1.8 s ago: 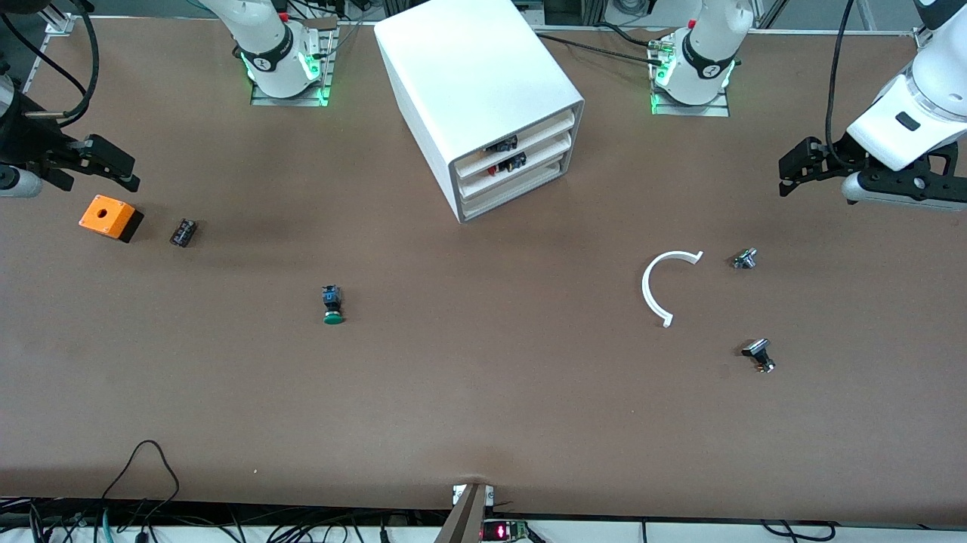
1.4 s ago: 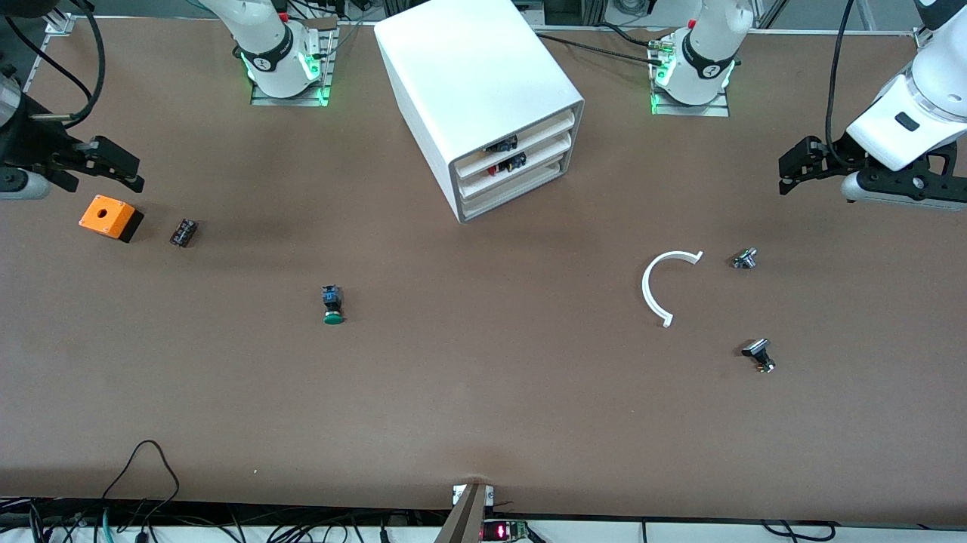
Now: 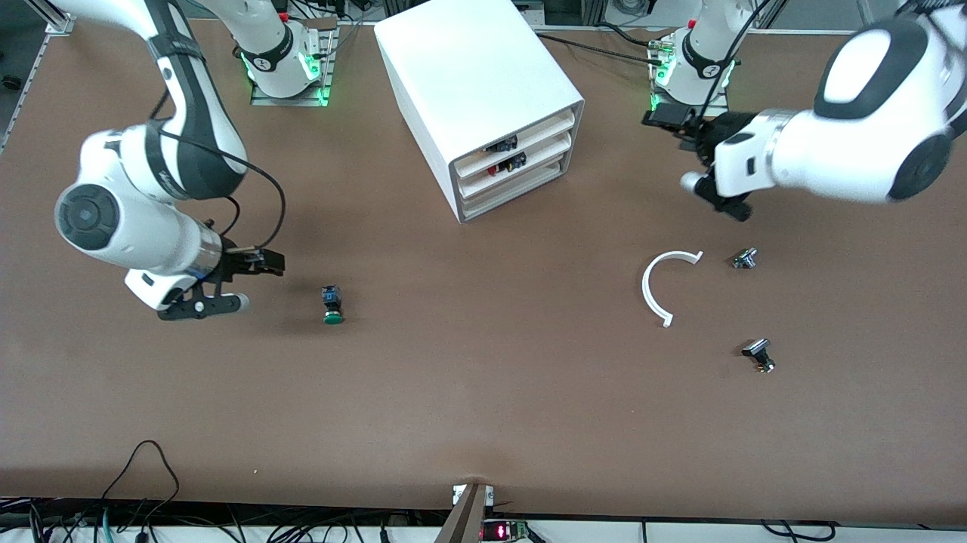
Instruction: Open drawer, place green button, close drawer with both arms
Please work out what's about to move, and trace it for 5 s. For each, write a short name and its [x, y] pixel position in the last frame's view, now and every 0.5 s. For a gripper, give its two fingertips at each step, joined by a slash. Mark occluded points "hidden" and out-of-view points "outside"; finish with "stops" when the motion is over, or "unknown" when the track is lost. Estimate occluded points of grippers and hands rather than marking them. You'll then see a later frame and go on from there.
green push button: [332, 305] [332, 305] [332, 305] [332, 305] [333, 306] [336, 311] [359, 309] [412, 290] [471, 254] [512, 235] [531, 232]
white drawer: [497, 157] [497, 157] [497, 157] [497, 157] [497, 157] [497, 157] [506, 168] [520, 189] [526, 201] stops
robot's left gripper: [645, 119]/[678, 142] [589, 170]/[609, 197] [544, 187]/[560, 215] [536, 179]/[544, 204] [522, 169]/[528, 186] [518, 171]/[519, 176] [528, 188]/[529, 192] [548, 220]/[549, 224] [553, 229]/[554, 234] [558, 233]/[561, 246] [586, 227]/[596, 254]
robot's right gripper: [231, 277]/[278, 271] [274, 299]/[316, 293] [301, 308]/[341, 300] [312, 303]/[341, 298] [322, 302]/[336, 300] [330, 307]/[345, 307] [349, 301]/[364, 304] [412, 280]/[426, 287] [475, 244]/[486, 255] [522, 223]/[531, 235] [542, 222]/[549, 233]

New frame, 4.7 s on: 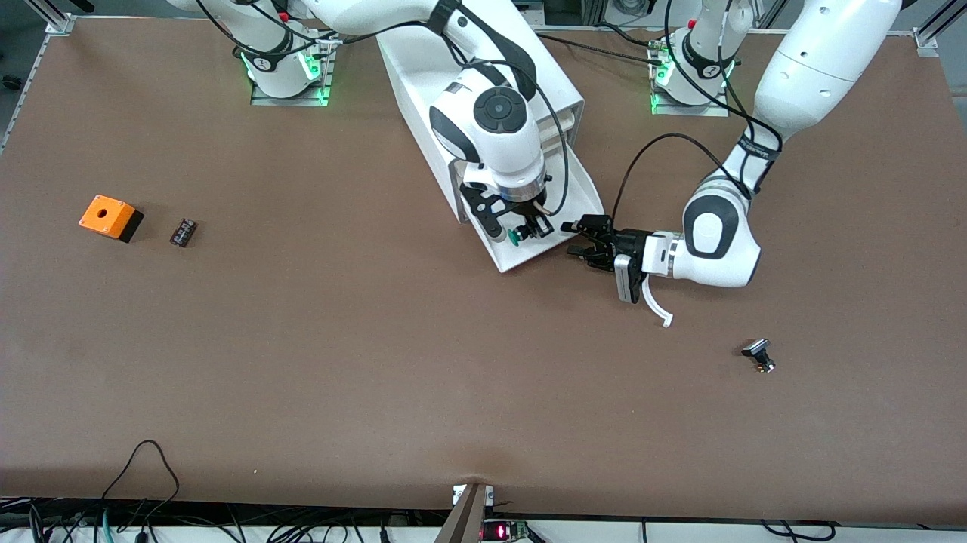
white drawer: [530, 207] [530, 207] [530, 207] [530, 207] [530, 207] [530, 207] [530, 207] [529, 205] [515, 186] [502, 165] [497, 157]
robot's left gripper: [561, 229]/[566, 249] [599, 230]/[612, 255] [617, 245]/[640, 264] [636, 262]/[672, 275] [645, 276]/[693, 292] [629, 289]/[678, 288] [573, 269]/[615, 255] [542, 259]/[580, 244] [524, 238]/[560, 224] [514, 216]/[551, 203] [506, 204]/[543, 190]
robot's right gripper: [530, 223]/[538, 235] [544, 223]/[551, 234] [537, 228]/[548, 246] [492, 238]/[515, 273] [393, 255]/[435, 281] [289, 260]/[339, 273] [207, 239]/[259, 247] [170, 203]/[222, 213] [150, 178]/[204, 189] [135, 161]/[189, 173] [140, 157]/[193, 169]

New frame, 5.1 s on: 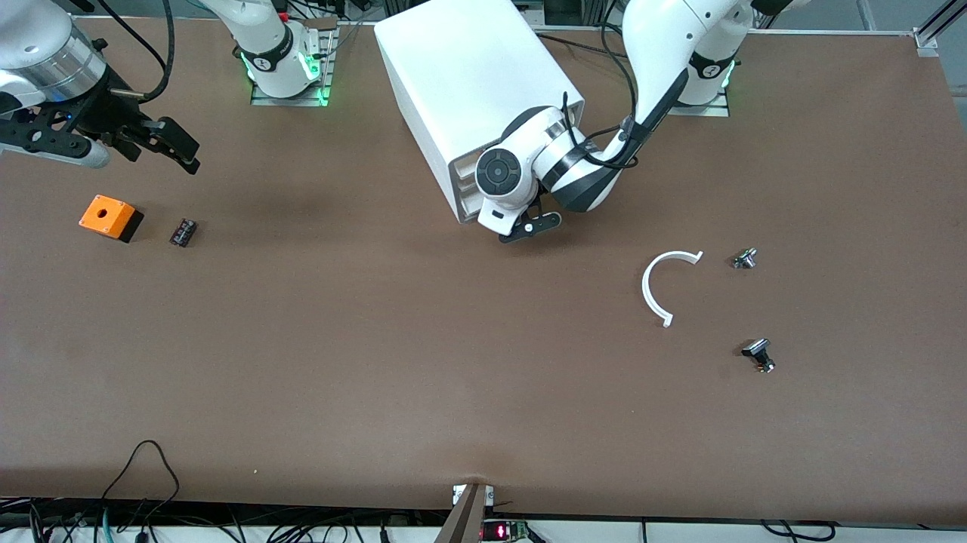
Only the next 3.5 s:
robot's left gripper: [506, 203]/[542, 190] [505, 201]/[541, 188] [523, 218]/[561, 203] [581, 237]/[628, 225] [650, 245]/[708, 239] [719, 231]/[781, 235] [775, 199]/[833, 200] [769, 182]/[829, 183]
robot's right gripper: [138, 157]/[192, 170] [127, 159]/[182, 170] [127, 157]/[182, 167] [123, 157]/[180, 166] [114, 156]/[171, 164] stops

